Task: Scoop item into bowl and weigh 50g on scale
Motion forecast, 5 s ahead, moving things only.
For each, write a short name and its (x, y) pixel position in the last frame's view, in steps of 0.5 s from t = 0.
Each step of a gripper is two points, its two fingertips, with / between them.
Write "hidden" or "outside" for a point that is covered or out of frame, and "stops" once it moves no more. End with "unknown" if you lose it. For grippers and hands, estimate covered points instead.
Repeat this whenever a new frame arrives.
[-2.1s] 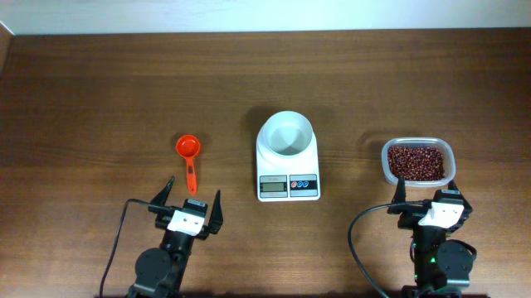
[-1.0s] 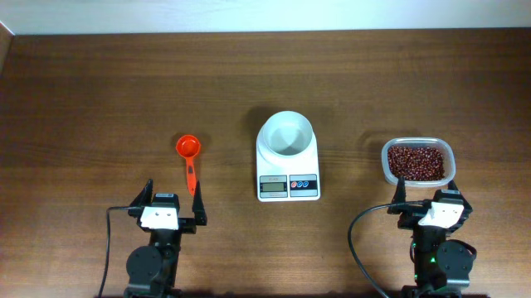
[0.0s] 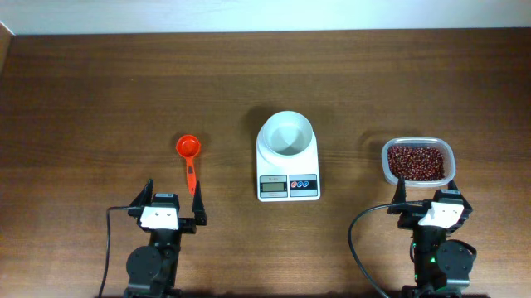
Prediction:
orange measuring scoop: (189, 157) (189, 157) (189, 157) (189, 157) (189, 157) (189, 157) (187, 157) (189, 156) (193, 151) (197, 136) (205, 116)
left gripper: (151, 179)/(198, 180) (151, 179)/(198, 180) (154, 186)/(201, 189) (166, 156)/(207, 157) (175, 143)/(205, 143) (177, 152)/(199, 152) (179, 154)/(196, 154) (183, 154)/(195, 154) (187, 153)/(198, 151) (191, 140)/(202, 136) (199, 121)/(209, 116)

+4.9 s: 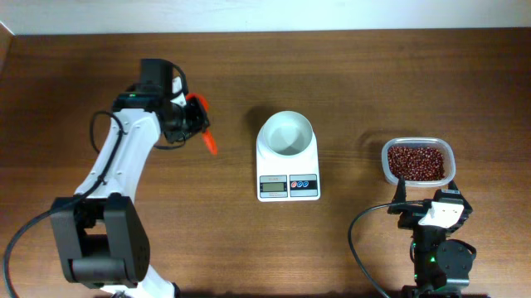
orange measuring scoop: (201, 118) (219, 107) (238, 96) (255, 87) (263, 87) (271, 86) (345, 96) (406, 141) (417, 164) stops
left gripper: (195, 123)/(205, 118) (217, 114)/(225, 107) (239, 105)/(246, 97) (258, 98)/(263, 89) (265, 98)/(268, 88) (273, 98)/(274, 86) (264, 97)/(274, 75) (255, 94)/(273, 74) stops
right gripper: (402, 177)/(451, 180) (400, 148)/(427, 142) (398, 119)/(403, 105) (387, 95)/(374, 76) (336, 96)/(330, 81) (286, 97)/(285, 85) (349, 100)/(349, 93) (409, 138)/(406, 135) (419, 159)/(412, 158) (424, 164)/(406, 162) (423, 163)/(411, 161)

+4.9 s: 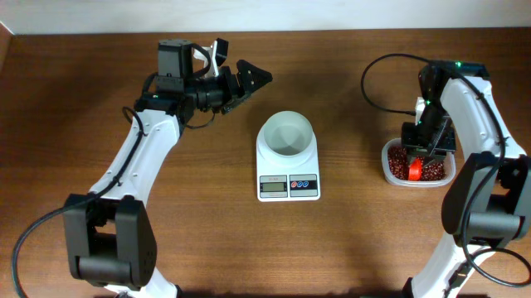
left gripper: (252, 93)/(272, 78) (251, 93)/(271, 77) (252, 93)/(271, 77) (251, 91)/(268, 78) (241, 96)/(249, 90) (245, 144)/(250, 140) (312, 188)/(316, 184) (310, 189)/(314, 186) (304, 187)/(308, 185) stops
right gripper: (423, 163)/(409, 161) (421, 162)/(416, 160) (423, 162)/(418, 160) (426, 163)/(423, 160) (419, 164)/(416, 161) stops

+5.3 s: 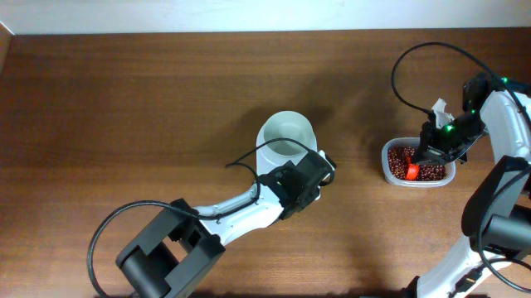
orange measuring scoop: (417, 166) (417, 166) (417, 166) (416, 165) (416, 164) (416, 164) (419, 163) (423, 163) (426, 164) (429, 164) (430, 162)
left gripper: (307, 185)/(311, 183) (201, 154)/(205, 151) (116, 131)/(120, 129) (168, 142)/(172, 139) (248, 160)/(251, 155) (273, 190)/(276, 186) stops
right gripper: (415, 163)/(412, 160) (415, 163)/(412, 160) (415, 163)/(412, 159) (414, 162)/(412, 158) (414, 160)/(412, 157) (414, 160)/(412, 157) (421, 162)/(419, 158) (428, 163)/(427, 159) (433, 166)/(432, 161) (437, 167)/(437, 163) (439, 163)/(439, 159)

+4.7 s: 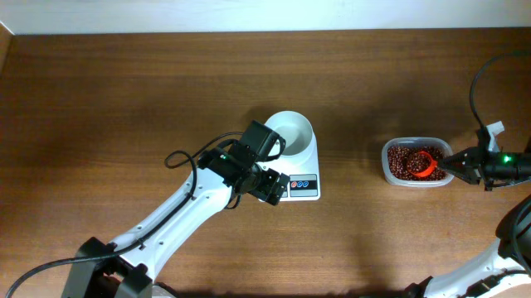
orange measuring scoop: (430, 164) (430, 160) (436, 154) (438, 145) (410, 132) (373, 123) (340, 117) (314, 124) (306, 116) (310, 114) (305, 112)
right gripper: (438, 166)/(438, 161) (439, 161)/(439, 157) (445, 157)/(445, 153) (449, 150)/(449, 146) (421, 136)/(422, 132) (385, 127)/(385, 122) (352, 120)/(352, 116) (323, 125)/(323, 121) (313, 116)/(313, 113) (317, 114)/(316, 110) (311, 113)/(310, 109)

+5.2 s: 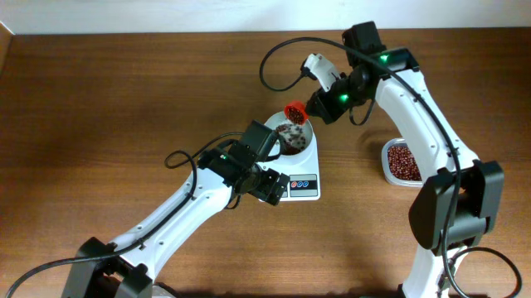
orange measuring scoop: (302, 111) (307, 113) (302, 117) (302, 113) (308, 110) (375, 115) (437, 142) (436, 151) (423, 151) (425, 148) (427, 148)
right gripper: (308, 112)/(306, 108) (310, 113)/(309, 109) (305, 115)/(303, 111) (304, 112)/(302, 107) (311, 109)/(309, 104) (380, 113)/(378, 110) (439, 137)/(435, 135) (438, 147)/(434, 145) (424, 147)/(422, 144) (431, 145)/(430, 142) (434, 146)/(433, 142)

